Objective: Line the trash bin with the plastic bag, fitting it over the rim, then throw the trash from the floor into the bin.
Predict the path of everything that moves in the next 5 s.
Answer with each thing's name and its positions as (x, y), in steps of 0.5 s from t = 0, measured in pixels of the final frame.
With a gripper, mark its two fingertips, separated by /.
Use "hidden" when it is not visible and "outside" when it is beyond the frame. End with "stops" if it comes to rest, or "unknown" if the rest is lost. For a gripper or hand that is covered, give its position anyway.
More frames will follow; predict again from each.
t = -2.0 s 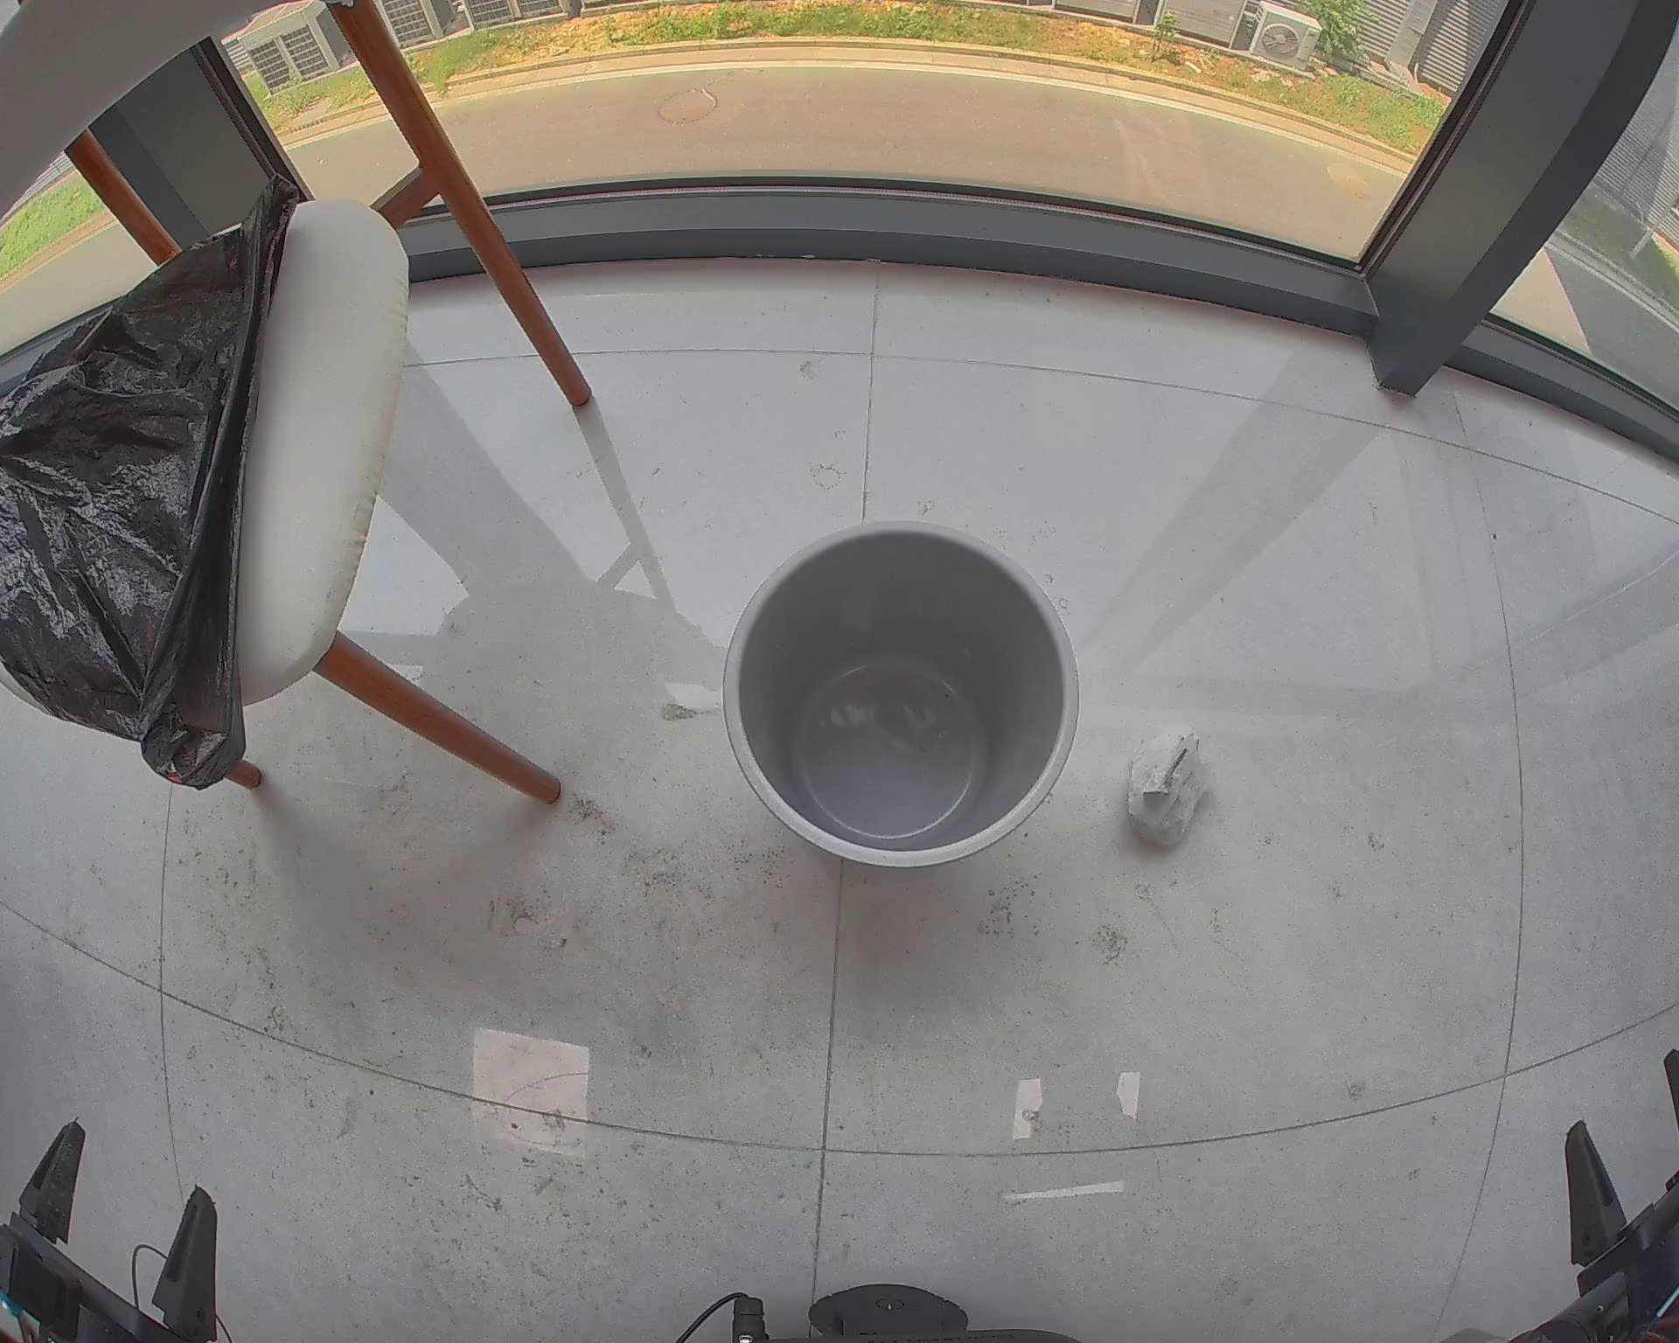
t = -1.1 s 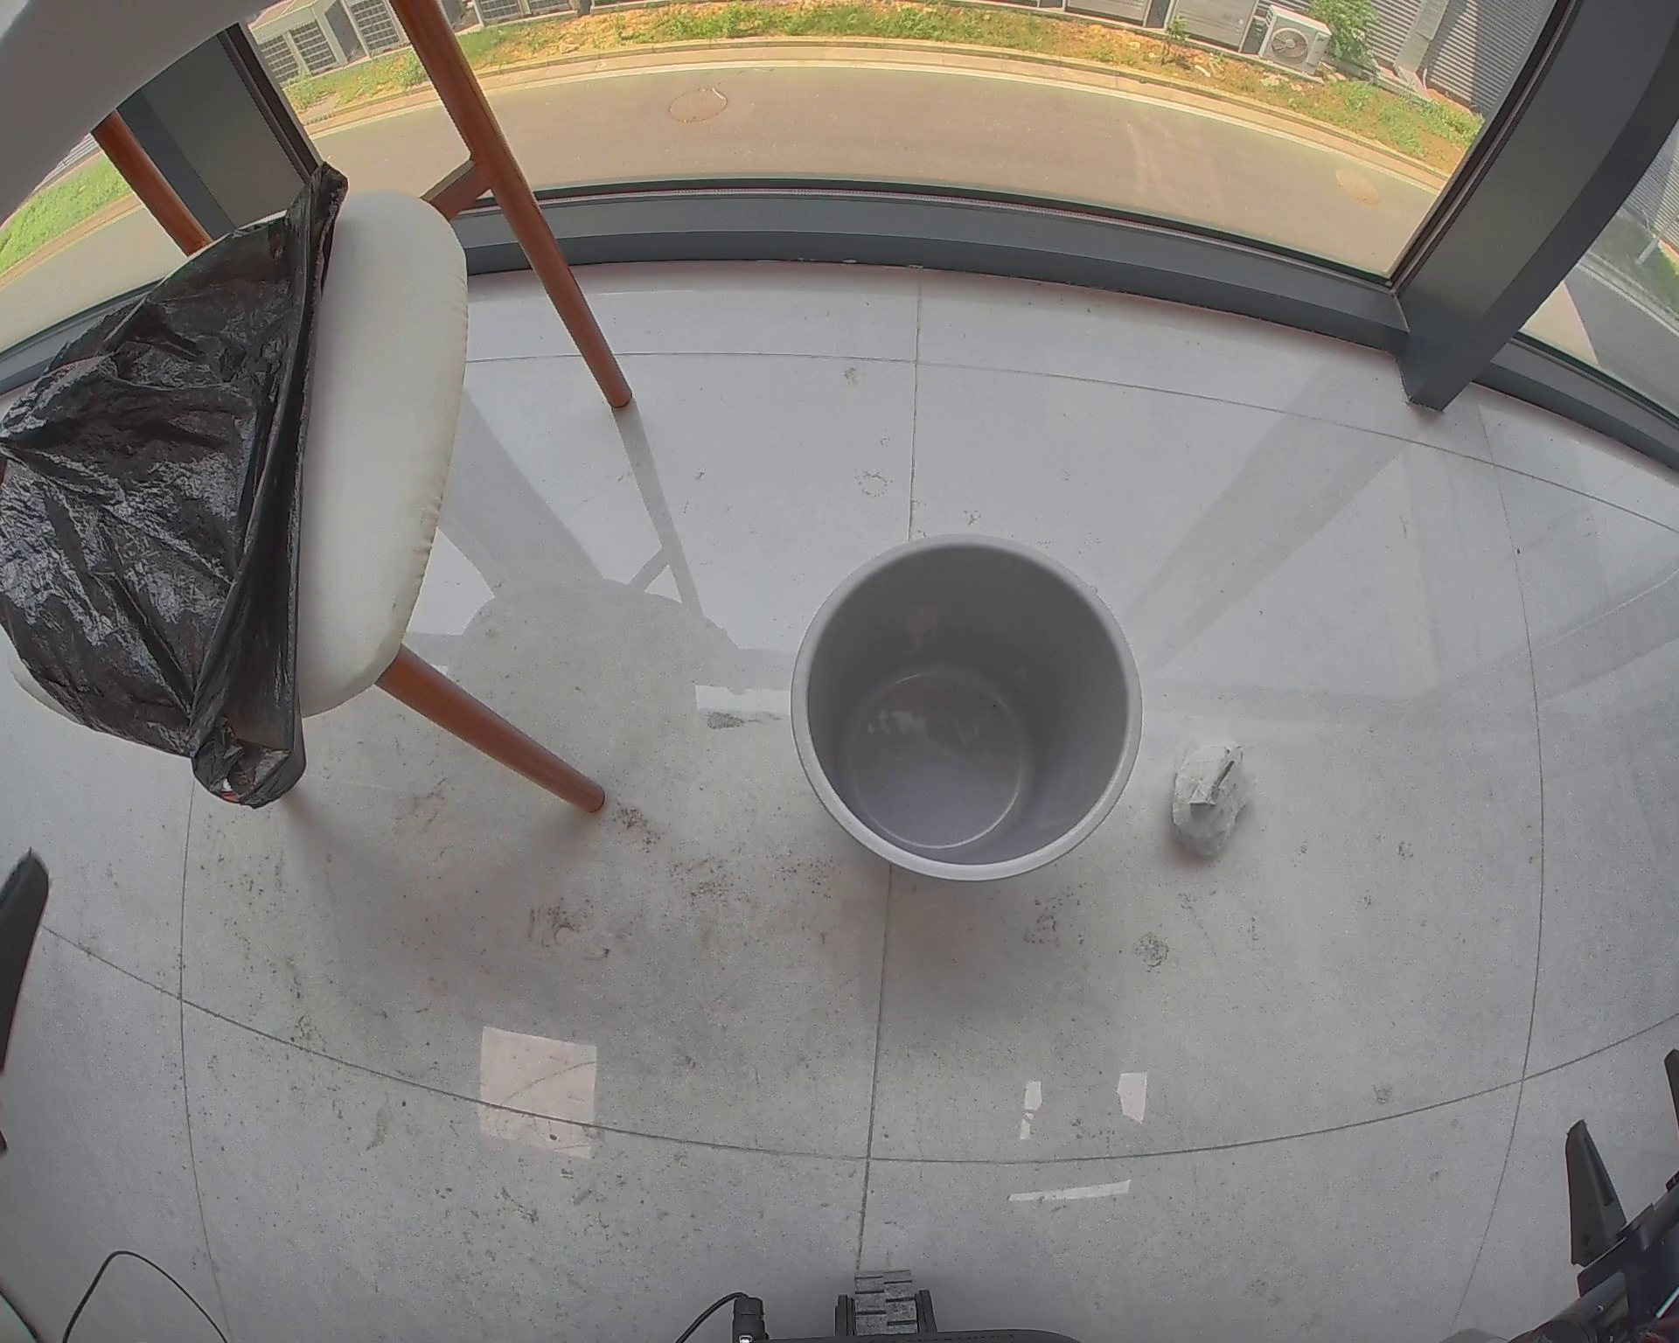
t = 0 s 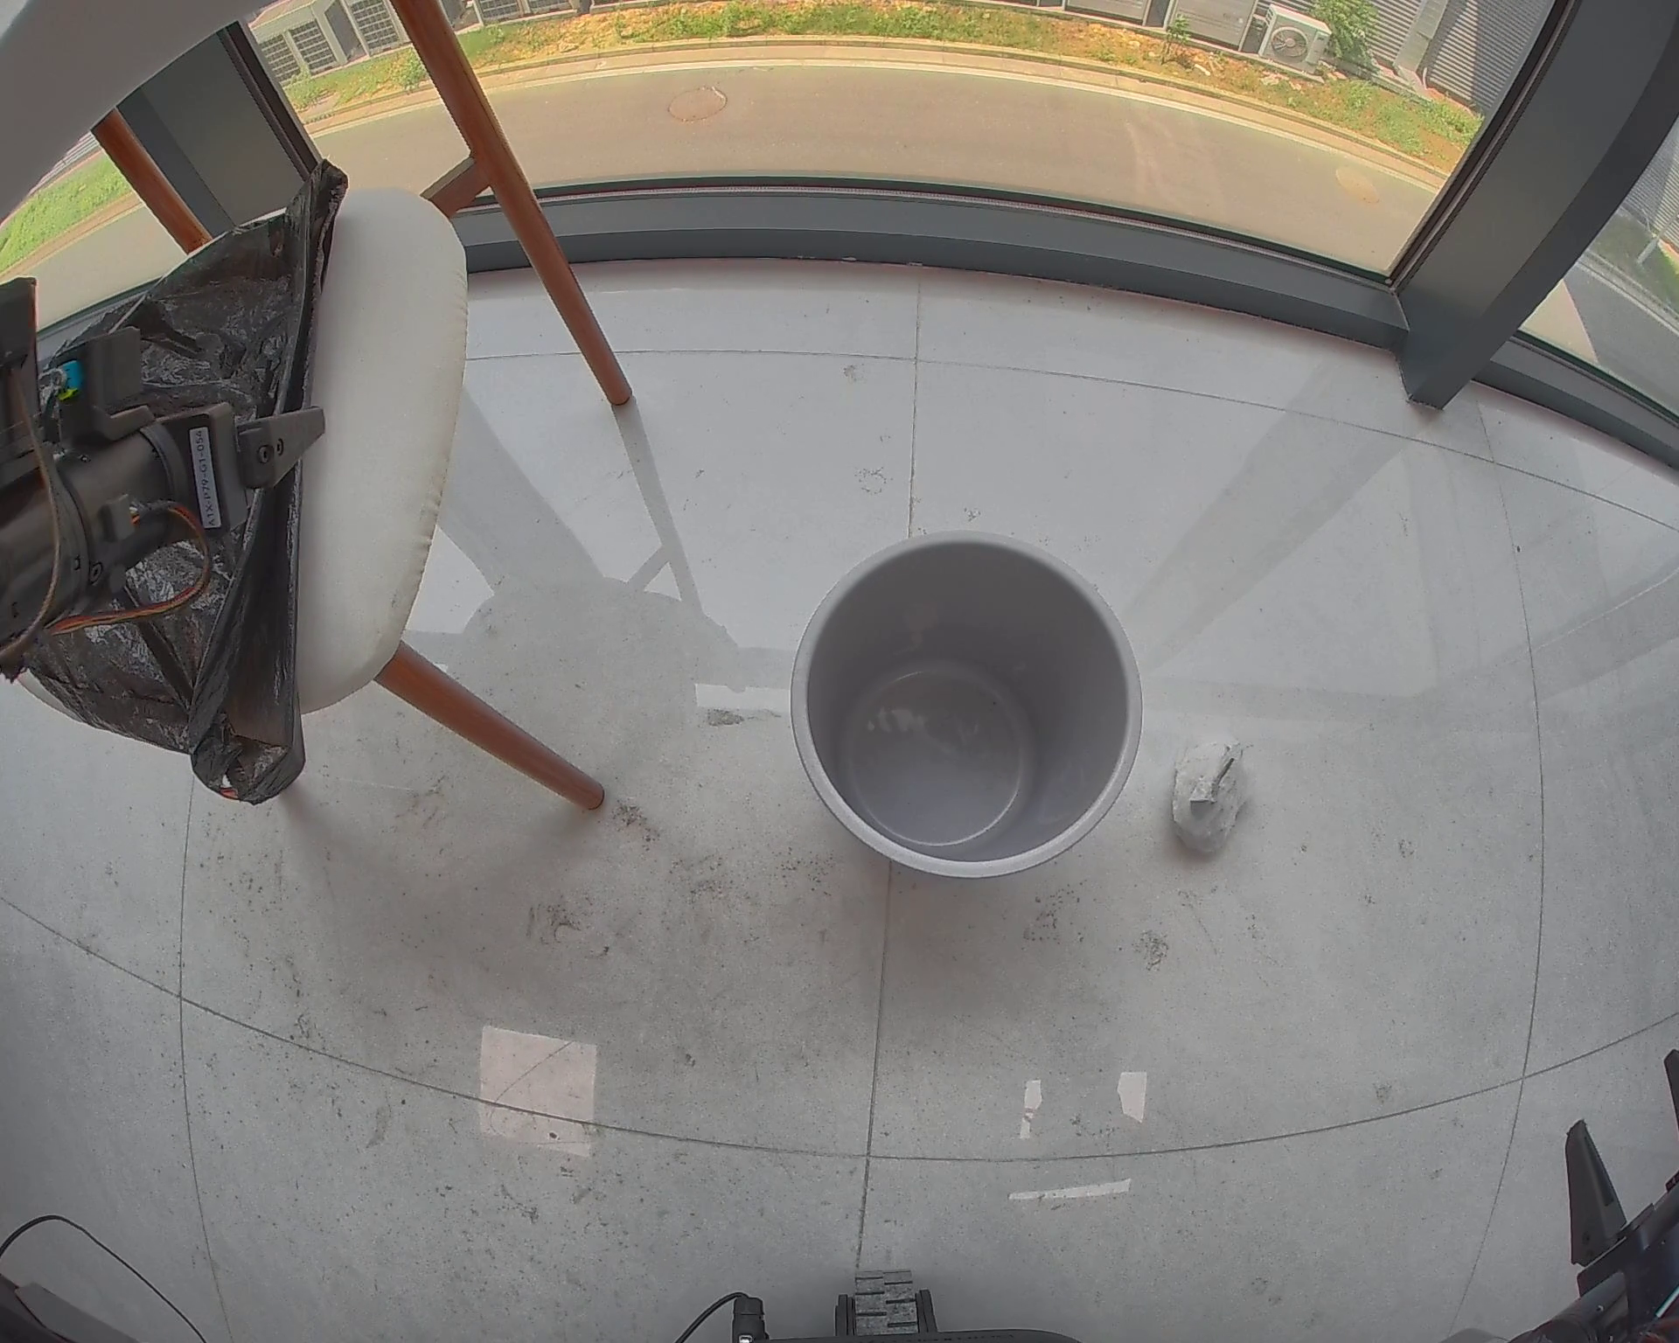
black plastic bag: (173, 498) (171, 498) (168, 493) (177, 496) (181, 520) (274, 575) (569, 620) (786, 695) (927, 762) (969, 716) (988, 728)
robot's left gripper: (184, 448)/(315, 423) (243, 465)/(282, 457) (266, 442)/(272, 441) (250, 454)/(254, 451) (229, 427)/(228, 419) (217, 424)/(206, 414) (501, 381)/(487, 370) (984, 580)/(981, 575) (1038, 624)/(1037, 623) (1047, 507)/(1050, 503) (1067, 566)/(1070, 563)

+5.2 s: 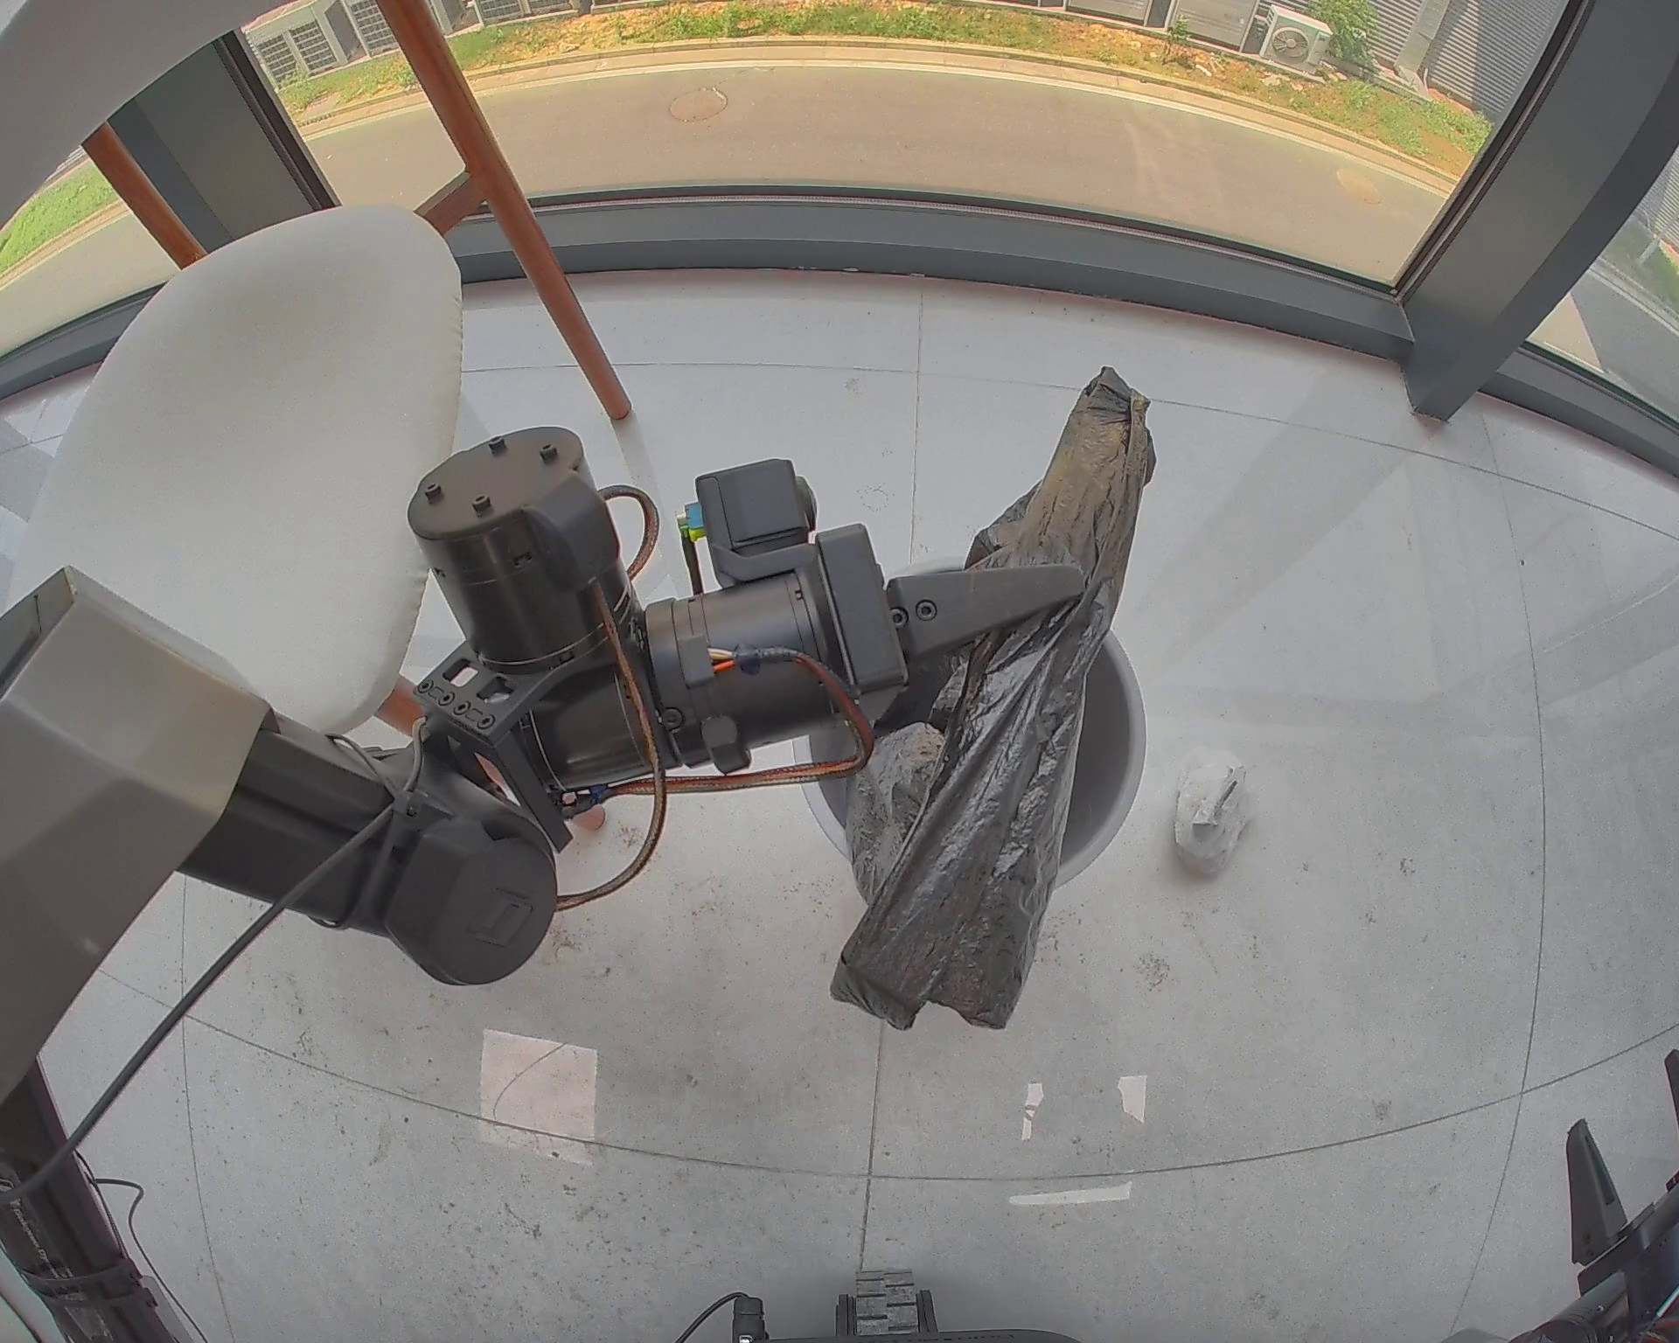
black plastic bag: (989, 748) (1005, 795) (993, 833) (963, 849) (997, 858) (1069, 887) (1070, 897) (1077, 901) (1084, 877) (1068, 860) (1069, 865)
crumpled white trash: (1209, 813) (1215, 872) (1215, 889) stops
robot's left gripper: (1065, 581)/(1069, 578) (1108, 655)/(1113, 654) (1097, 826)/(1104, 832) (1042, 862)/(1048, 870) (1038, 907)/(1041, 917) (1098, 994)/(1100, 1003) (1088, 1005)/(1090, 1014) (1086, 1009)/(1088, 1018) (1068, 964)/(1070, 973) (1051, 918)/(1055, 926) (1041, 937)/(1045, 946)
robot's right gripper: (1578, 1124)/(1668, 1061) (1578, 1124)/(1668, 1061) (1582, 1121)/(1672, 1056) (1656, 952)/outside (1381, 785)/(1466, 808) (1204, 755)/(1324, 757) (1223, 685)/(1338, 695) (1183, 680)/(1299, 690) (1203, 791)/(1321, 784) (1169, 836)/(1292, 820) (1211, 832)/(1217, 831)

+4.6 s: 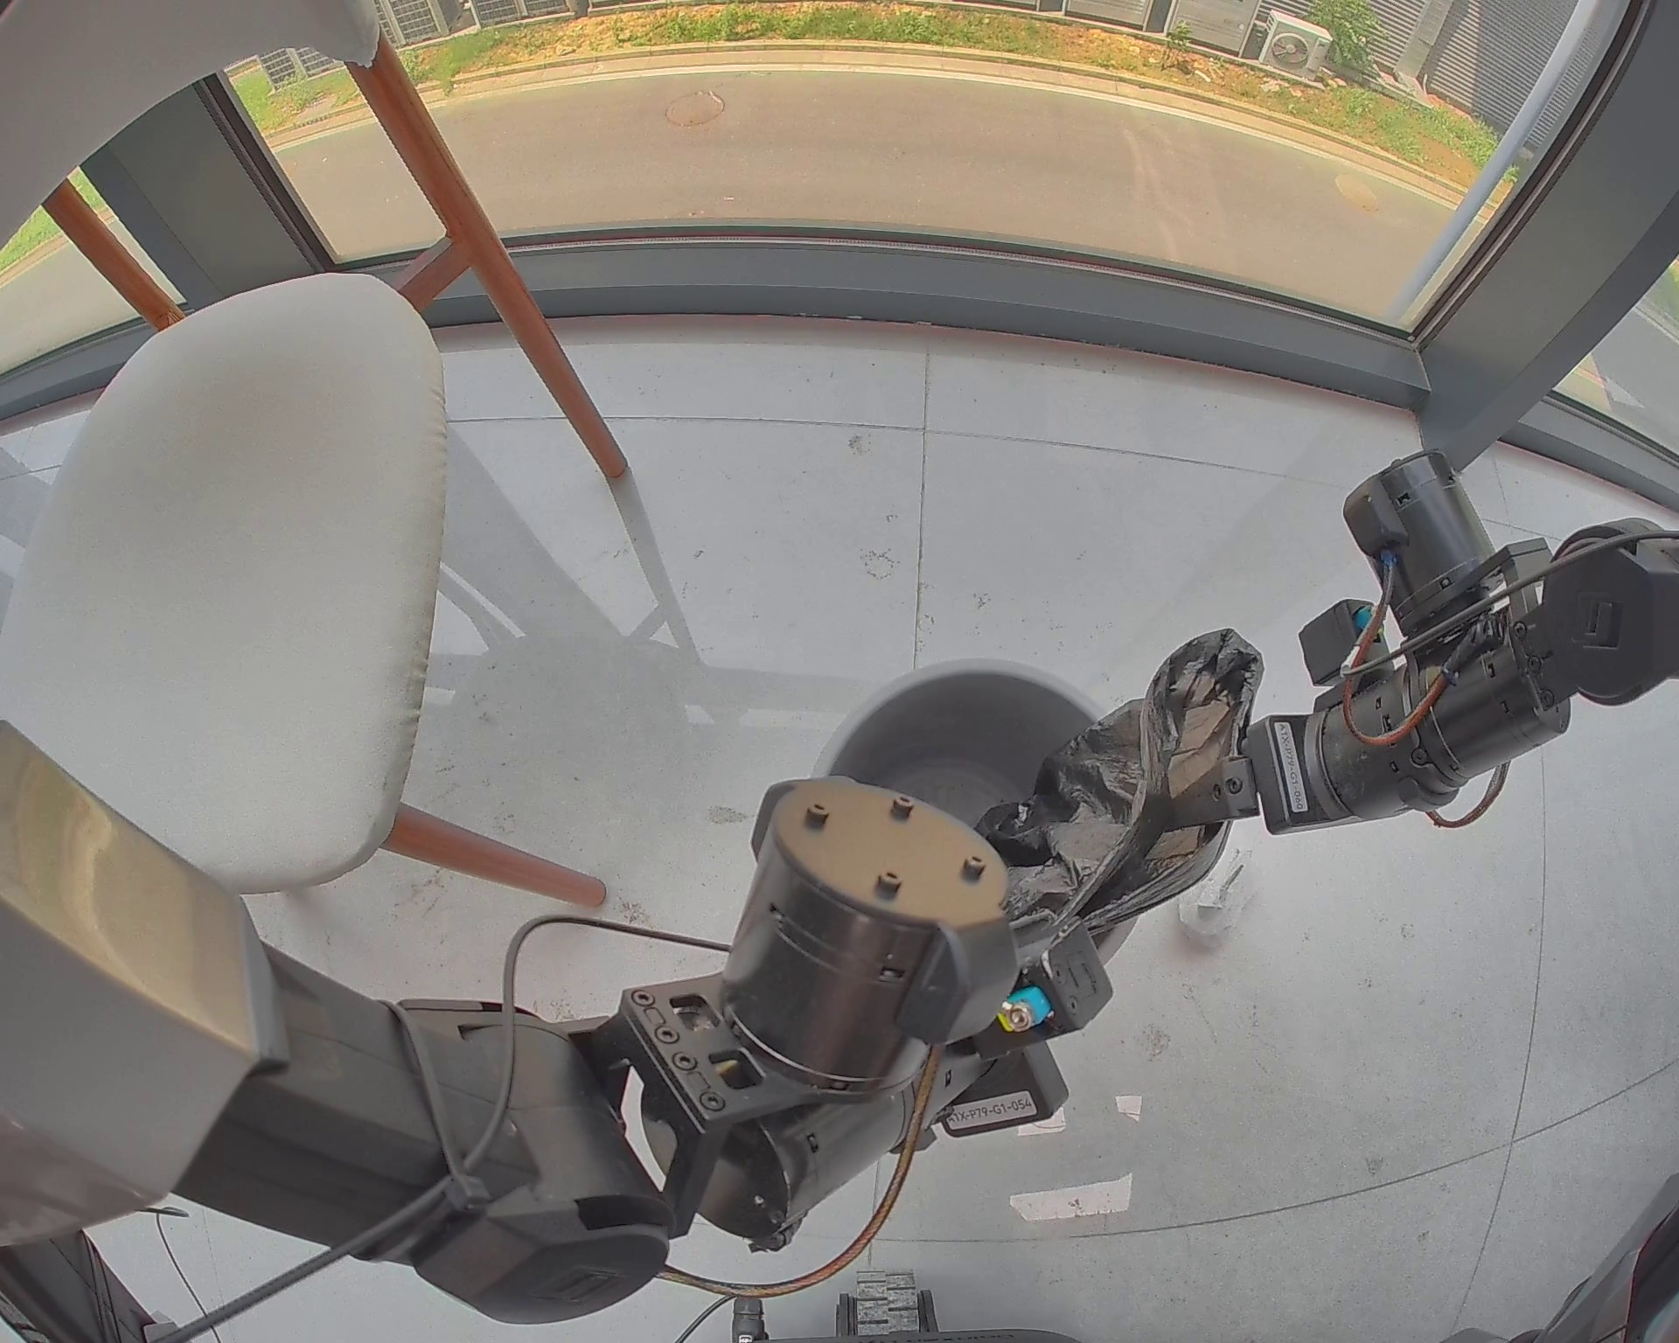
black plastic bag: (1062, 860) (1070, 866) (1028, 816) (1028, 826) (1030, 835) (1036, 837) (1043, 839) (1044, 839) (1044, 839) (1016, 845) (988, 825)
robot's left gripper: (1045, 930)/(1049, 938) (1038, 915)/(1043, 923) (1019, 866)/(1025, 872) (942, 824)/(1075, 949) (882, 779)/(1050, 858) (869, 786)/(1027, 864) (944, 804)/(1089, 882) (928, 847)/(1065, 924) (963, 851)/(969, 854) (948, 808)/(954, 812) (879, 696)/(885, 700)
robot's right gripper: (1171, 826)/(1286, 812) (1202, 827)/(1208, 826) (1118, 732)/(1124, 732) (1112, 725)/(1118, 725) (1141, 756)/(1146, 755) (1149, 753)/(1154, 752) (1151, 754)/(1156, 753) (1153, 752)/(1159, 752) (1177, 763)/(1183, 763) (1179, 792)/(1183, 790) (1179, 801)/(1183, 800)

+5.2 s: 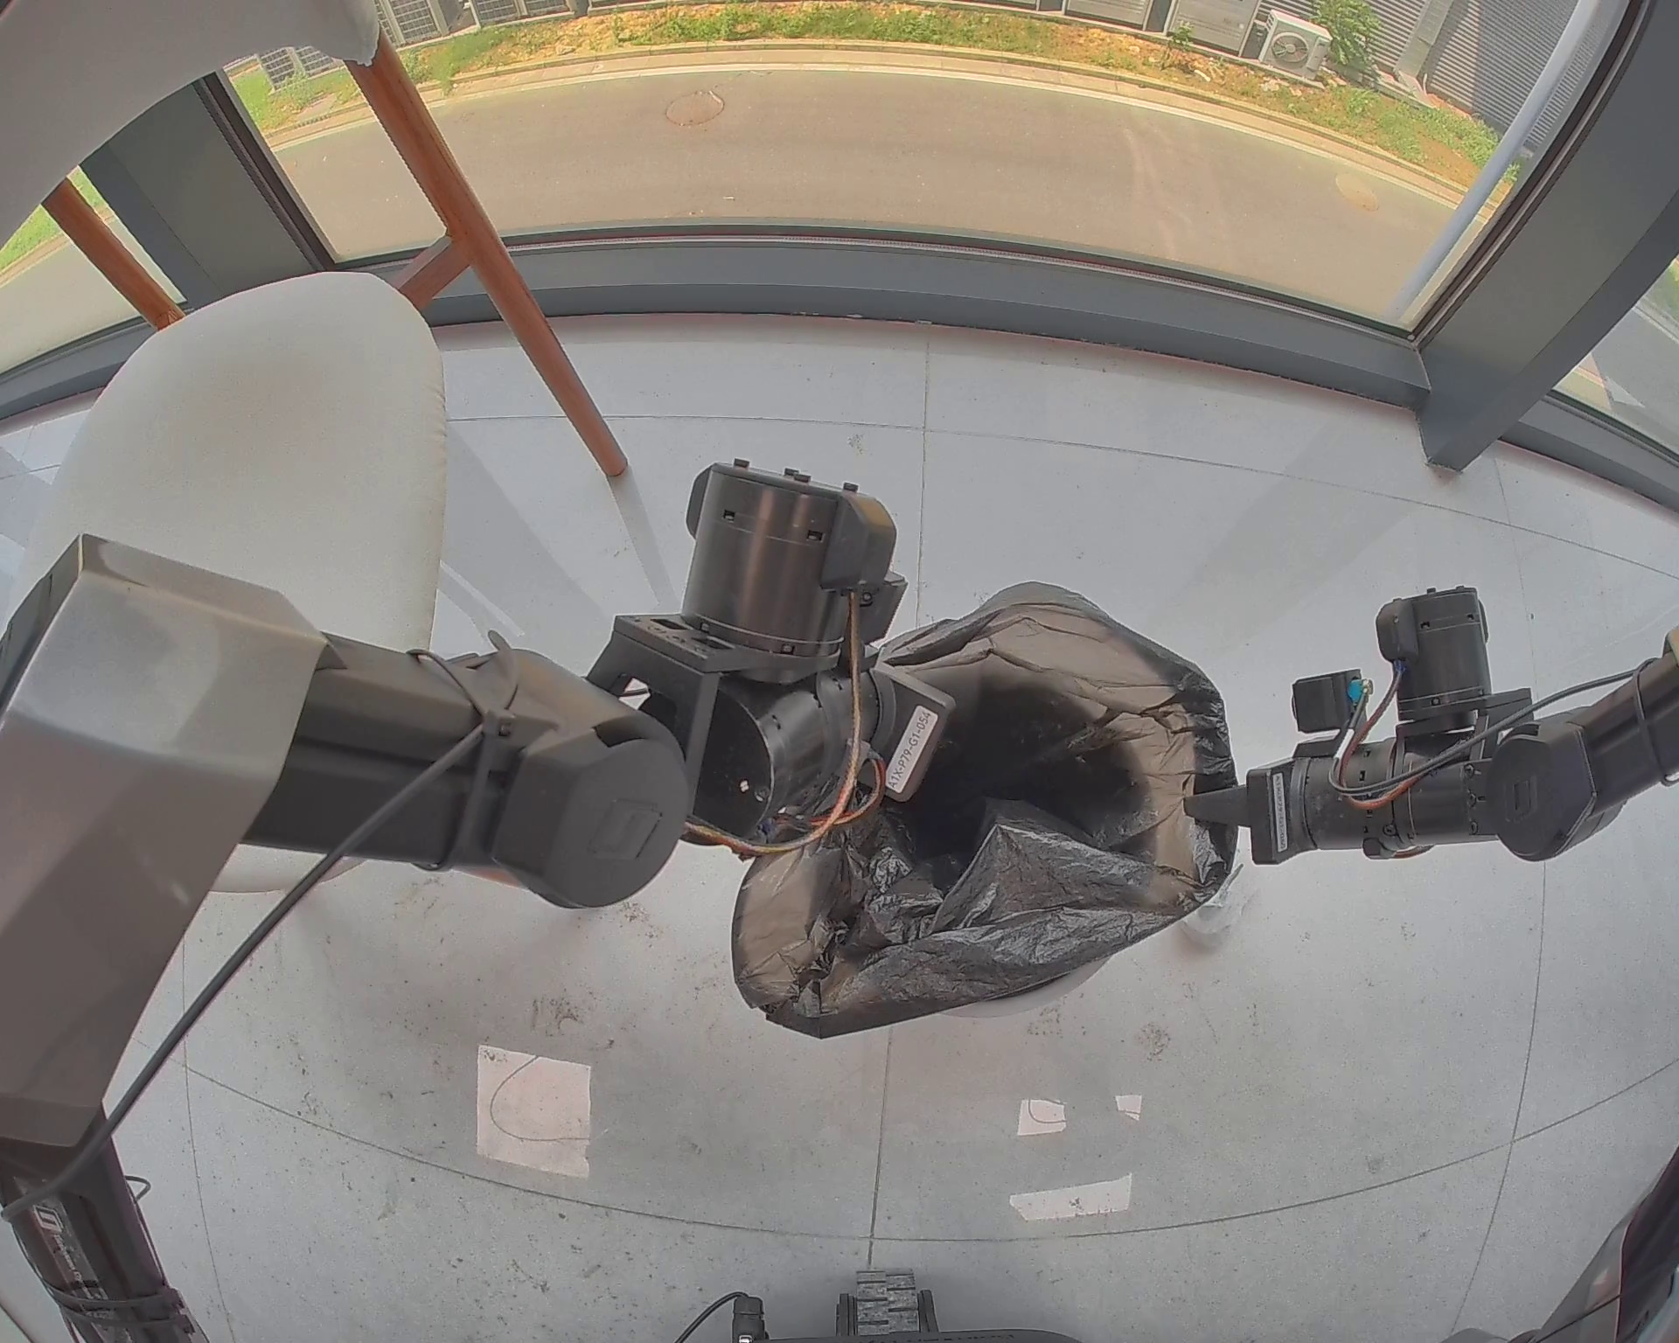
robot's left gripper: (880, 675)/(886, 678) (881, 664)/(888, 667) (887, 682)/(894, 685) (891, 691)/(897, 695) (887, 690)/(894, 693) (881, 688)/(888, 692) (852, 673)/(858, 676) (822, 633)/(852, 646) (746, 614)/(884, 670) (722, 605)/(882, 657) (707, 545)/(877, 590)
robot's right gripper: (1188, 812)/(1192, 811) (1171, 835)/(1233, 809) (1192, 918)/(1271, 878) (1145, 891)/(1229, 859) (1177, 910)/(1181, 909) (1184, 933)/(1215, 920) (1192, 930)/(1273, 898) (1234, 893)/(1314, 854) (1151, 929)/(1241, 944) (1046, 911)/(1148, 967) (991, 877)/(1091, 948)

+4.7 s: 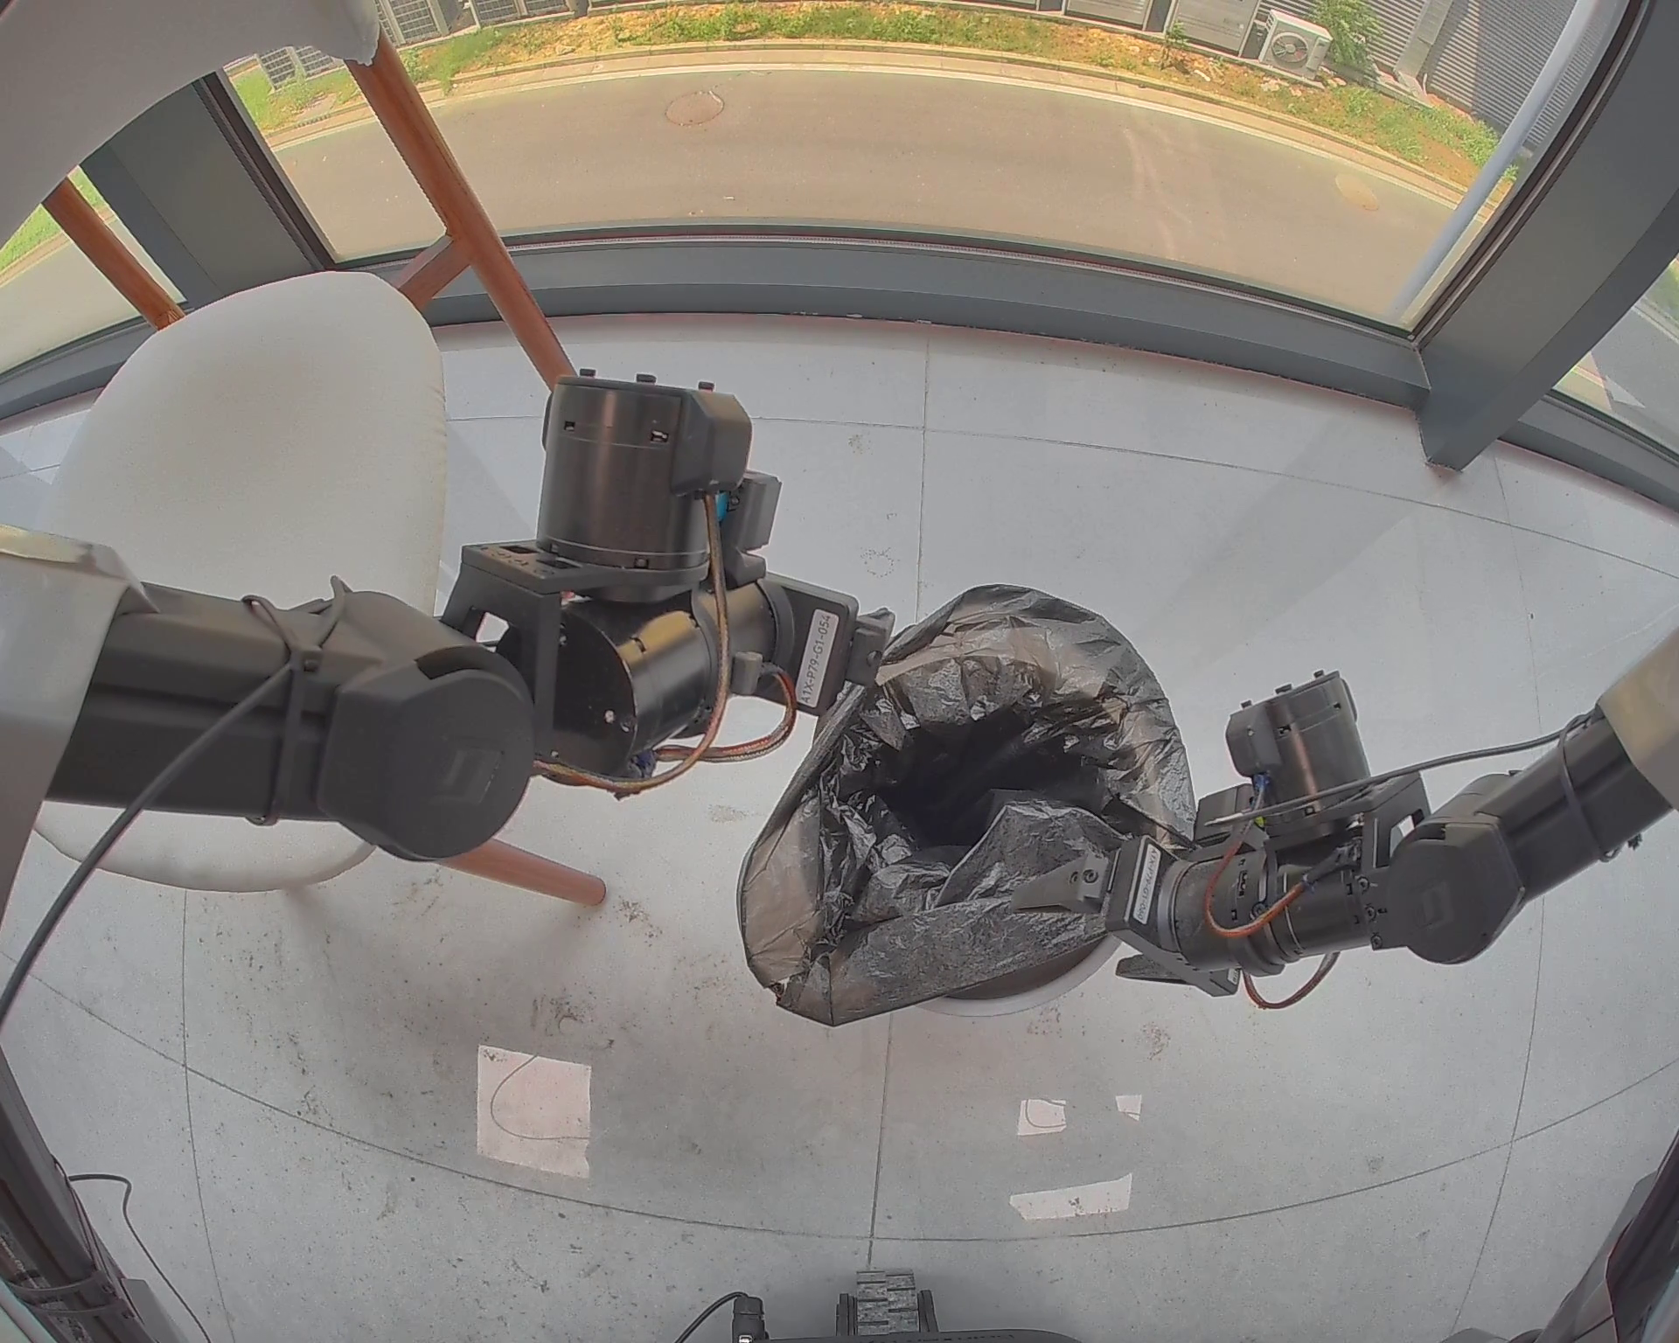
black plastic bag: (965, 803) (959, 801) (955, 800) (955, 800) (958, 800) (972, 815) (985, 837) (981, 837) (982, 837) (982, 835) (967, 815)
robot's left gripper: (712, 572)/(879, 621) (706, 543)/(876, 588) (706, 541)/(876, 586) (706, 542)/(875, 586) (701, 544)/(871, 588) (701, 547)/(870, 591) (713, 569)/(880, 620) (794, 695)/(948, 762) (864, 779)/(1002, 850) (924, 779)/(937, 785) (893, 721)/(899, 725)
robot's right gripper: (1015, 911)/(1119, 970) (981, 860)/(1078, 938) (1006, 954)/(1114, 1022) (934, 936)/(1041, 1028) (922, 891)/(987, 959) (1007, 979)/(1012, 983) (1060, 1052)/(1099, 1069) (1073, 941)/(1193, 1012) (1141, 869)/(1251, 957) (1155, 866)/(1263, 956) (1162, 877)/(1270, 966)

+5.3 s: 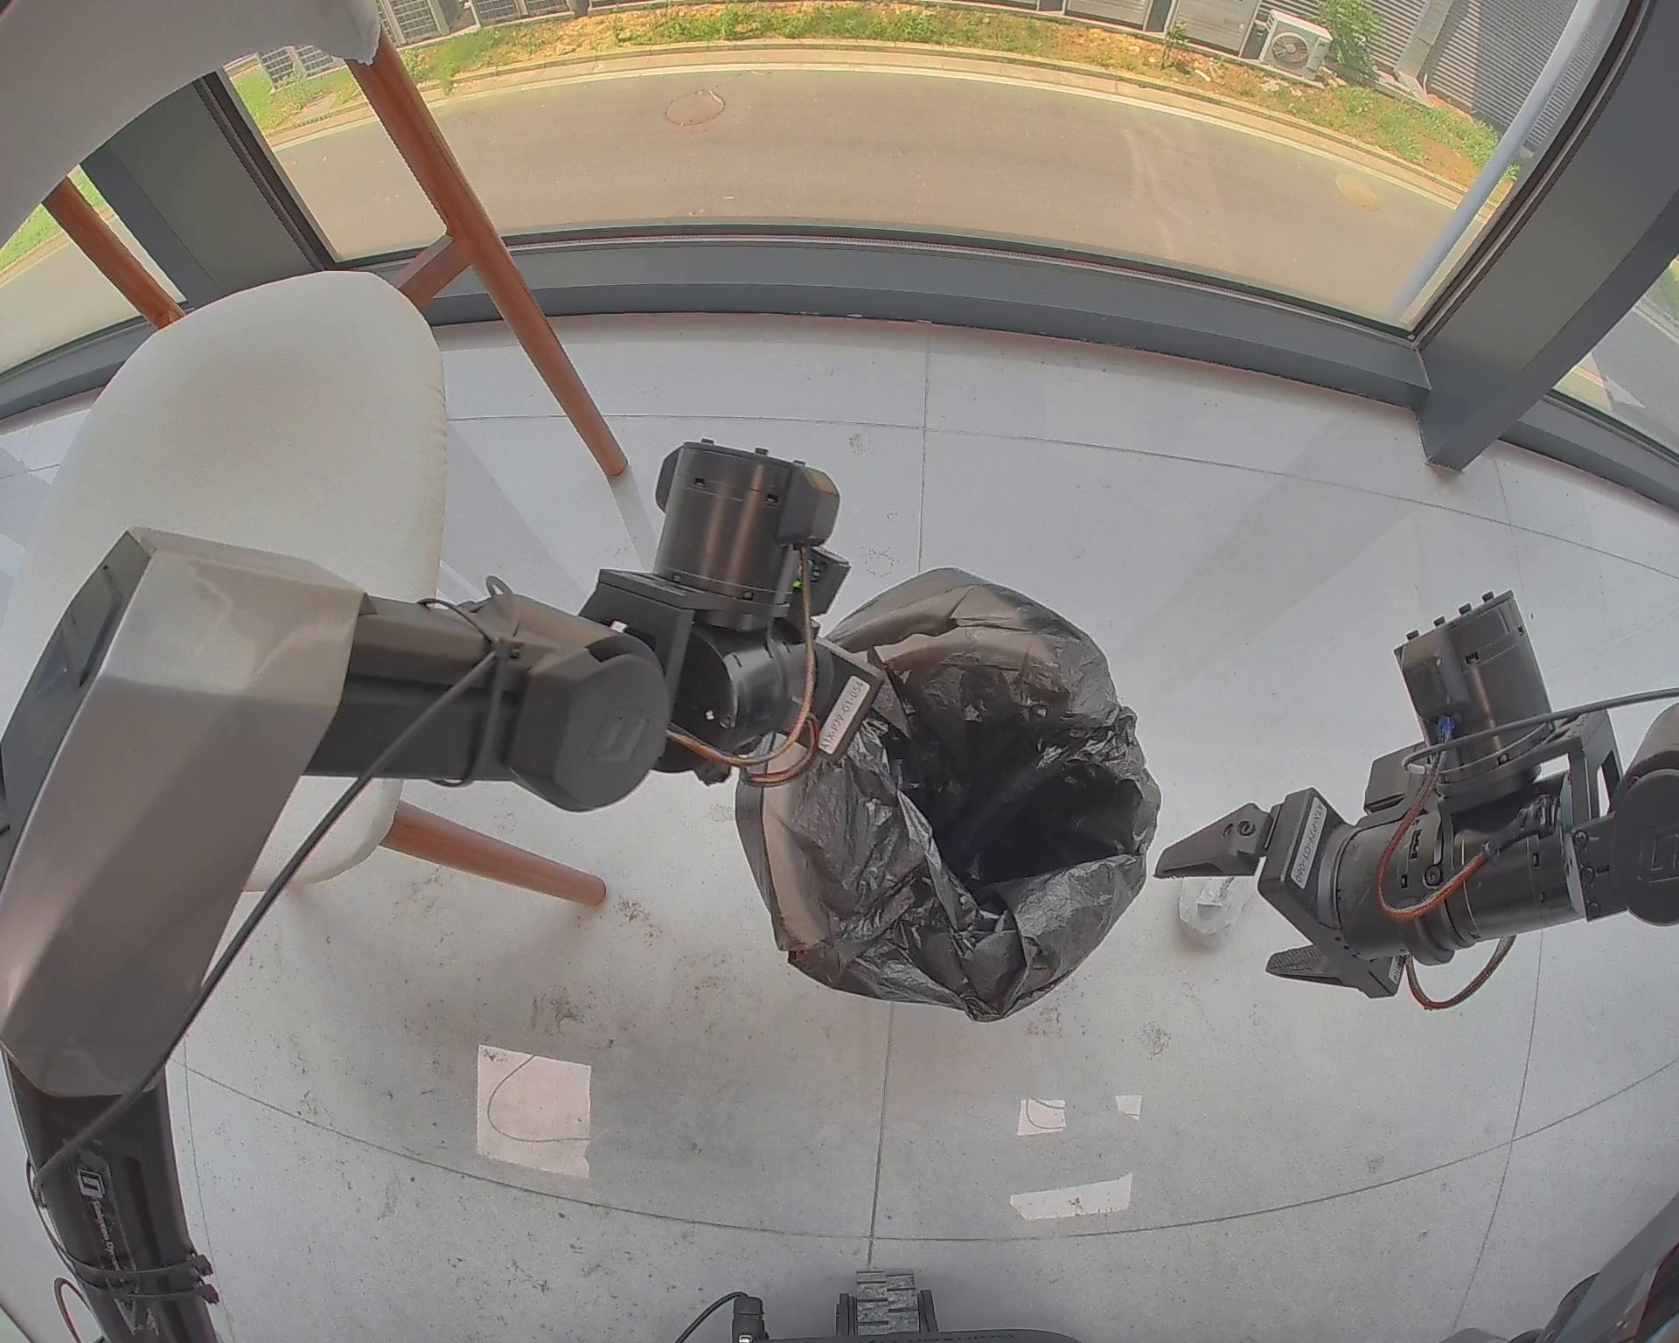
black plastic bag: (950, 795) (952, 813) (952, 817) (929, 824) (824, 830) (790, 836) (789, 750) (792, 672) stops
crumpled white trash: (1215, 889) (1215, 889) (1215, 889) (1201, 891) (1129, 898) (1104, 902) (1101, 841) (1098, 783) stops
robot's left gripper: (811, 656)/(818, 659) (725, 616)/(816, 666) (668, 628)/(819, 698) (649, 592)/(822, 646) (642, 585)/(817, 636) (652, 571)/(830, 600) (639, 581)/(817, 612) (606, 557)/(777, 612) (554, 547)/(723, 607) stops
robot's right gripper: (1163, 875)/(1272, 964) (1199, 859)/(1301, 951) (1395, 843)/(1475, 886) (1435, 845)/(1506, 874) (1362, 919)/(1439, 935) (1325, 872)/(1403, 895) (1277, 849)/(1359, 875) (1201, 795)/(1291, 805) (1106, 758)/(1198, 757) (1068, 747)/(1159, 748) (1066, 759)/(1124, 760)

